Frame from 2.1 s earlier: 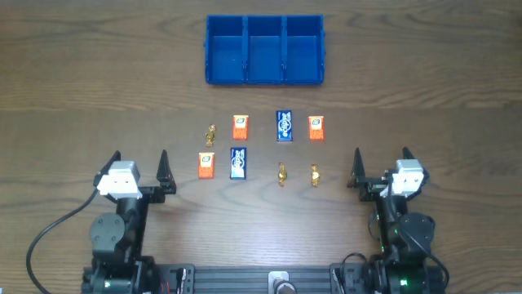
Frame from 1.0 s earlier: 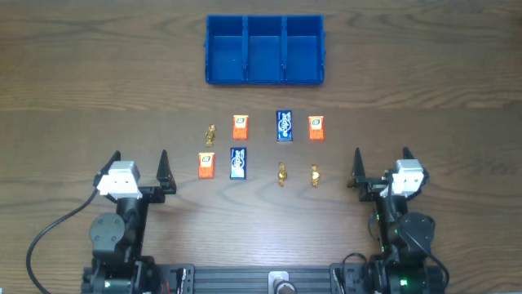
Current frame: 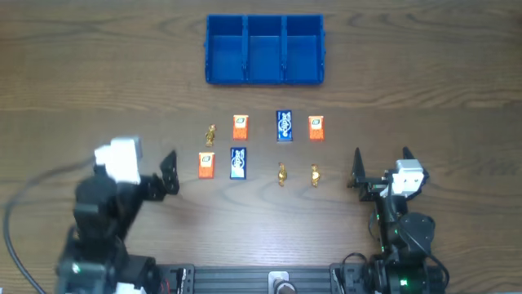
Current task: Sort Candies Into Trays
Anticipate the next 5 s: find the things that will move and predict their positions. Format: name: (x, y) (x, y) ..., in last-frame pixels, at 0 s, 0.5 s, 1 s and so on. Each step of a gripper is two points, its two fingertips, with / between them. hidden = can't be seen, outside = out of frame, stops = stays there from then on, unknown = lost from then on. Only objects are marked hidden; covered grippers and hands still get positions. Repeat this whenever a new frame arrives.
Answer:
orange Tic Tac box: (206, 165) (206, 165) (206, 162) (205, 159) (214, 61) (227, 58) hidden hidden hidden (228, 59) (228, 59)
orange Tic Tac box: (241, 127) (241, 127) (241, 127) (241, 127) (241, 127) (241, 127) (241, 127) (241, 125) (241, 121) (237, 102) (219, 41)
left gripper: (129, 150)/(175, 149) (180, 160)/(213, 160) (192, 160)/(218, 160) (195, 156)/(214, 156) (205, 58)/(223, 58) (214, 38)/(242, 38) (227, 87)/(257, 87) (230, 102)/(257, 102) (232, 109)/(254, 109) (228, 98)/(246, 97) (213, 34)/(233, 32)

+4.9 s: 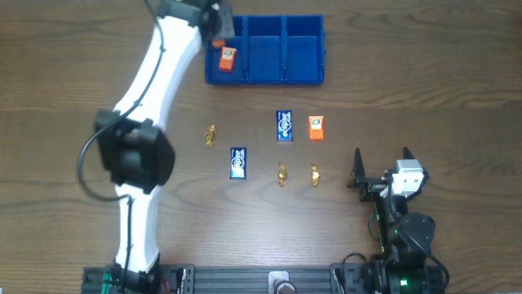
orange Tic Tac box: (218, 34) (222, 67) (222, 67) (222, 67) (222, 67) (222, 67) (222, 67) hidden hidden hidden hidden
orange Tic Tac box: (316, 128) (316, 128) (316, 128) (316, 128) (316, 128) (245, 40) (227, 41) (222, 63) stops
left gripper: (209, 31)/(228, 29) (228, 46)/(257, 44) (316, 119)/(347, 119) (306, 125)/(337, 125) (308, 126)/(327, 126) (236, 38)/(256, 36) (218, 38)/(237, 37) (215, 39)/(240, 38) (143, 29)/(194, 27) (110, 140)/(156, 136) (120, 151)/(163, 148)

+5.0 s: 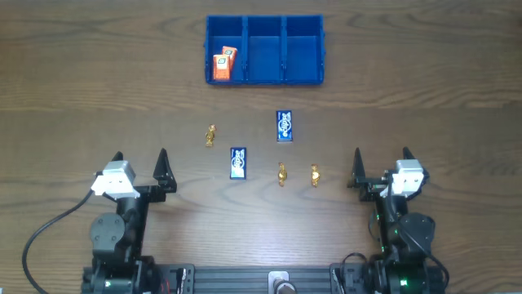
blue Eclipse gum pack: (238, 163) (238, 163) (238, 163) (238, 163) (238, 163) hidden hidden hidden hidden (261, 62) (261, 62)
right gripper: (357, 147)/(405, 147) (357, 147)/(405, 147) (306, 149)/(350, 149) (254, 151)/(294, 150) (222, 158)/(258, 157) (224, 165)/(251, 165) (233, 132)/(252, 132) (241, 78)/(262, 78) (242, 68)/(268, 68) (256, 98)/(286, 98) (268, 125)/(296, 125)

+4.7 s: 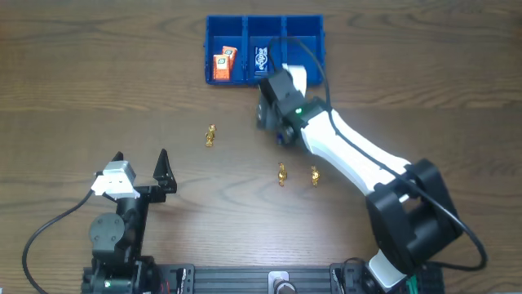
blue Eclipse gum pack: (284, 126) hidden hidden hidden hidden hidden (276, 63) stops
right gripper: (264, 122)/(297, 122) (270, 128)/(295, 128) (273, 127)/(292, 127) (265, 100)/(285, 100) (258, 73)/(277, 73) (239, 66)/(262, 66) (205, 89)/(236, 89) (194, 134)/(222, 134) (199, 138)/(219, 138) (207, 131)/(218, 131) (234, 98)/(245, 98)

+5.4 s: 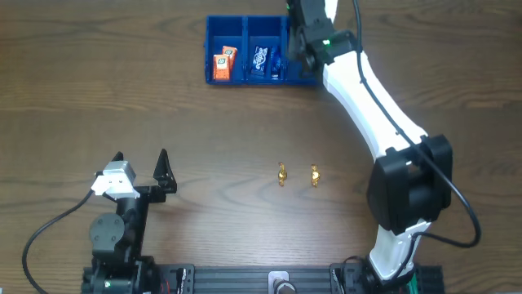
gold-wrapped candy: (282, 174) (282, 174) (282, 174) (282, 174) hidden hidden hidden hidden (294, 48) stops
right gripper: (304, 53)/(315, 53) (293, 91)/(309, 91) (281, 129)/(303, 129) (270, 167)/(298, 167) (272, 172)/(291, 172) (277, 173)/(287, 173) (303, 72)/(314, 72) (303, 73)/(319, 73) (303, 75)/(325, 75) (307, 155)/(327, 155) (308, 174)/(323, 174)

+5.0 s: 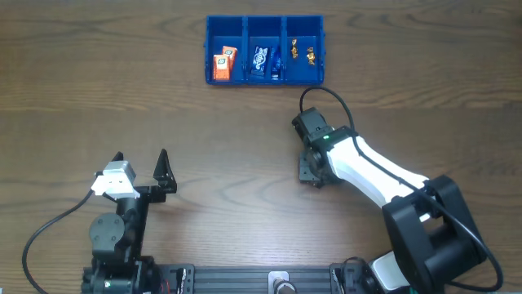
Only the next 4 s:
right gripper: (308, 174)/(323, 174) (307, 173)/(318, 173) (310, 91)/(321, 91) (300, 54)/(311, 54) (307, 51)/(327, 51) (369, 95)/(416, 102) (368, 145)/(416, 151) (359, 148)/(408, 149) (359, 147)/(408, 147)

